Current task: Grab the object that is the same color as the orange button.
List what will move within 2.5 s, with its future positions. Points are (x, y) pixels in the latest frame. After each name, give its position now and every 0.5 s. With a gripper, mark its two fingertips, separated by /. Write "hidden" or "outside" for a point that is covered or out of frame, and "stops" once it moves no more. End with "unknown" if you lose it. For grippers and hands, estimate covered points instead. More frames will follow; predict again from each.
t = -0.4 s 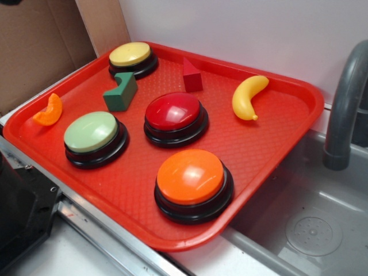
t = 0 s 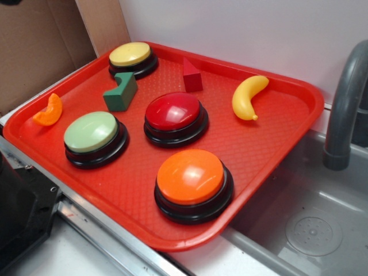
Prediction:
robot's right gripper: outside/(20, 11) outside/(16, 52) (3, 76)/(32, 79) (20, 102)/(52, 104) (42, 121)/(70, 123) (49, 123)/(65, 125)

